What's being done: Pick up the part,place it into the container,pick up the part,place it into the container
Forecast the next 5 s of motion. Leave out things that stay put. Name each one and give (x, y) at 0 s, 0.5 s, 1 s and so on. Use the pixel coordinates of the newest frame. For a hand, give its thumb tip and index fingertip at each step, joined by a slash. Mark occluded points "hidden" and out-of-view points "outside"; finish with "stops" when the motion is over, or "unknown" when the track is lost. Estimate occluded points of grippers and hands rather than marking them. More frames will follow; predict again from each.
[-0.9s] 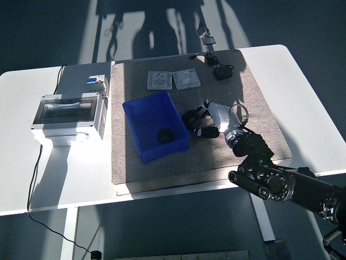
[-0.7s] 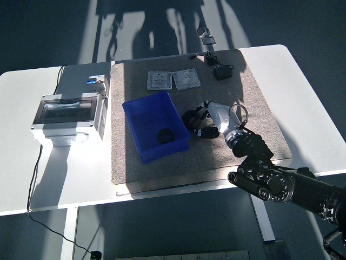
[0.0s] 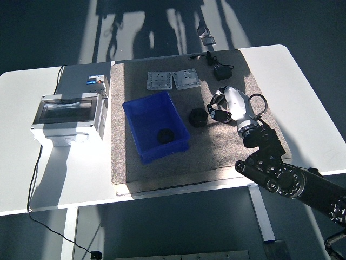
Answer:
black hexagonal ring part: (198, 118) (198, 118) (198, 118) (198, 118) (196, 119) (194, 114) (185, 96) (146, 113) (145, 131) (142, 129) (142, 129)
white and black robot hand: (208, 106)/(210, 103) (203, 108)/(203, 106) (189, 123)/(197, 83) (191, 136)/(199, 101) (191, 135)/(197, 107) (192, 126)/(195, 102) (184, 108)/(186, 83) (149, 125)/(145, 95) (154, 134)/(150, 100) (169, 114)/(176, 77) (241, 88)/(263, 68)

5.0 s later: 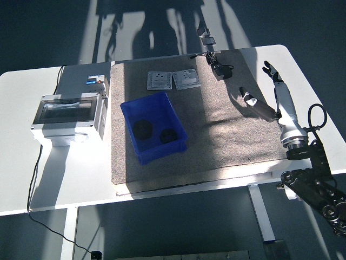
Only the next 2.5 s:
white and black robot hand: (241, 88)/(263, 68) (305, 92)/(320, 87) (333, 96)/(342, 96) (344, 93)/(345, 92) outside outside

